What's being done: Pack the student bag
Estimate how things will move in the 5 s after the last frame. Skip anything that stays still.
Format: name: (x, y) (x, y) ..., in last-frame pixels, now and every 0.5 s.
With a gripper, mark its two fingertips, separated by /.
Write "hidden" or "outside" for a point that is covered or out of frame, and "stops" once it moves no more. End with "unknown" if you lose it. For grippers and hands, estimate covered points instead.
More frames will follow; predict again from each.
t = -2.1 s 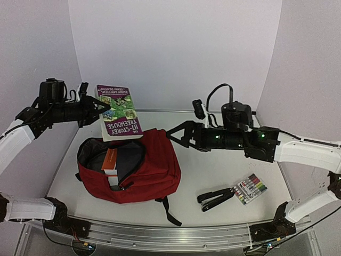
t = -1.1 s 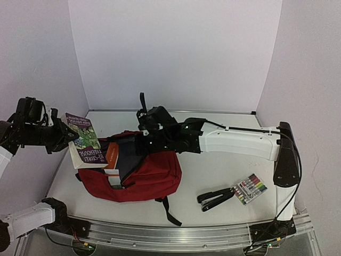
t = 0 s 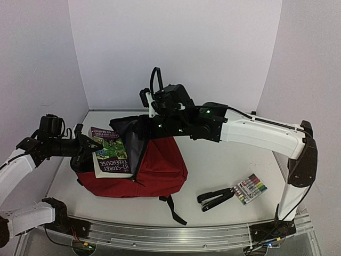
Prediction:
purple Treehouse book: (111, 153) (118, 153) (136, 153) (140, 154) (140, 154) hidden hidden hidden hidden hidden hidden
red backpack: (135, 162) (135, 162) (135, 161) (135, 162) (135, 163) (138, 163) (152, 163) (165, 163) (161, 166) stops
orange book: hidden hidden (117, 161) (118, 162) (118, 162) (121, 162) (136, 164) (151, 166) (151, 170) hidden hidden
robot's left gripper: (100, 150)/(102, 147) (109, 150)/(110, 146) (127, 151)/(129, 148) (117, 153)/(127, 144) (119, 158)/(123, 154) (140, 155)/(141, 154) (138, 154)/(146, 148) (117, 157)/(131, 148) (118, 156)/(131, 144) (120, 154)/(134, 145) (139, 154)/(155, 149)
robot's right gripper: (134, 129)/(135, 129) (132, 128)/(133, 128) (131, 126)/(132, 126) (138, 127)/(139, 127) (138, 127)/(139, 128) (142, 128)/(143, 128) (170, 123)/(171, 123) (185, 116)/(186, 116) (141, 161)/(151, 157) (177, 141)/(193, 143) (195, 161)/(203, 164)

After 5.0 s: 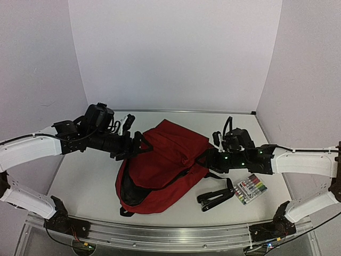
robot's left gripper: (137, 154)/(153, 149) (163, 163)/(183, 170) (174, 169)/(190, 180) (174, 174)/(174, 174) (172, 174)/(172, 175) (165, 179)/(170, 182) (165, 167)/(179, 171) (173, 167)/(180, 168) (179, 168)/(184, 168) (174, 162)/(184, 164) (183, 149)/(197, 161)
robot's right gripper: (196, 161)/(204, 164) (193, 160)/(197, 163) (195, 164)/(199, 167) (193, 163)/(196, 166) (191, 165)/(192, 165) (188, 165)/(188, 165) (186, 171)/(186, 171) (186, 173)/(186, 173) (181, 181)/(181, 181) (187, 174)/(187, 174) (189, 176)/(189, 176)

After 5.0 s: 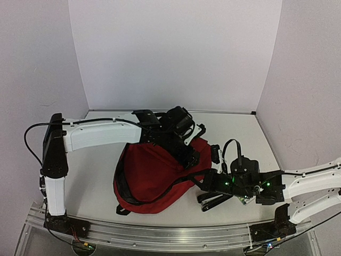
robot's left gripper: (183, 151)/(197, 163) (185, 158)/(189, 162) (186, 161)/(187, 162) (187, 159)/(187, 160) (178, 151)/(186, 155) (153, 167)/(163, 170) (146, 199)/(156, 201) (144, 202)/(154, 204) (145, 206)/(153, 208) (147, 206)/(150, 207) (147, 205)/(147, 205)
robot's right gripper: (189, 176)/(189, 176) (190, 177)/(190, 177) (172, 185)/(172, 185) (144, 202)/(144, 202) (149, 194)/(160, 191) (185, 169)/(199, 173) (184, 178)/(198, 183) (178, 181)/(192, 186) (177, 181)/(191, 186) (177, 180)/(190, 186) (173, 183)/(186, 189)

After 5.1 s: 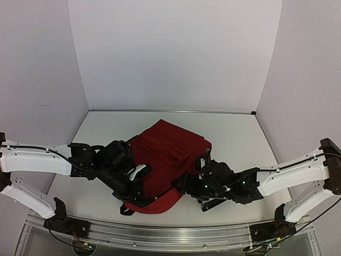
red backpack: (161, 166) (163, 165) (166, 161) (167, 159) (168, 159) (168, 160) (167, 160) (167, 159) (169, 159) (172, 159) (172, 161)
robot's left gripper: (147, 204)/(147, 204) (145, 204)/(145, 204) (137, 192)/(137, 192) (138, 183)/(138, 183) (141, 189)/(141, 189) (141, 187)/(141, 187) (141, 185)/(141, 185) (141, 183)/(141, 183) (131, 174)/(131, 174) (119, 162)/(119, 162) (129, 165)/(129, 165)
robot's right gripper: (173, 183)/(186, 189) (179, 183)/(179, 184) (187, 171)/(187, 172) (192, 164)/(193, 165) (169, 157)/(183, 149) (157, 189)/(167, 177) (161, 183)/(169, 173) (165, 180)/(165, 180) (180, 175)/(181, 174) (193, 172)/(194, 172) (173, 169)/(187, 160)

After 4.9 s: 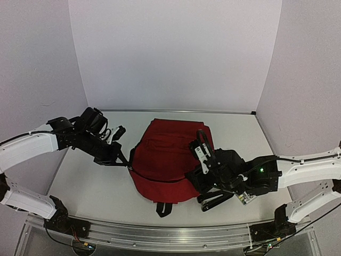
red backpack: (172, 161) (172, 161) (172, 161) (173, 164) (174, 166) (174, 166) (171, 164) (155, 168) (152, 169) stops
robot's left gripper: (127, 164)/(127, 164) (129, 166)/(129, 166) (128, 165)/(128, 165) (123, 161)/(123, 161) (123, 155)/(123, 155) (130, 148)/(130, 148) (135, 139)/(135, 139) (103, 127)/(116, 120) (91, 152)/(105, 139) (91, 174)/(105, 160) (102, 175)/(106, 170)
robot's right gripper: (186, 174)/(196, 168) (147, 178)/(163, 164) (139, 181)/(146, 174) (148, 177)/(149, 177) (150, 184)/(151, 183) (153, 182)/(154, 182) (144, 173)/(145, 173) (110, 170)/(111, 170) (113, 146)/(136, 141) (169, 132)/(189, 130) (177, 142)/(188, 141)

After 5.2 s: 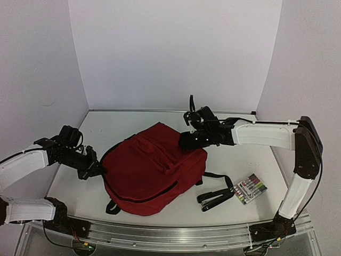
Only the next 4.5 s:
red backpack: (152, 169) (151, 163) (144, 167) (139, 172) (139, 172) (141, 174) (146, 177) (147, 178) stops
robot's left gripper: (106, 171)/(106, 171) (112, 149)/(113, 149) (122, 131)/(125, 129) (98, 132)/(113, 123) (89, 166)/(105, 152) (105, 165)/(113, 157) (123, 138)/(130, 131) (110, 137)/(123, 129) (113, 167)/(126, 159) (111, 164)/(125, 161)
robot's right gripper: (180, 143)/(190, 142) (187, 150)/(187, 150) (154, 182)/(154, 182) (157, 156)/(173, 155) (165, 157)/(179, 154) (174, 168)/(174, 168) (158, 185)/(165, 185) (180, 157)/(192, 160) (170, 168)/(181, 170) (170, 175)/(170, 175)

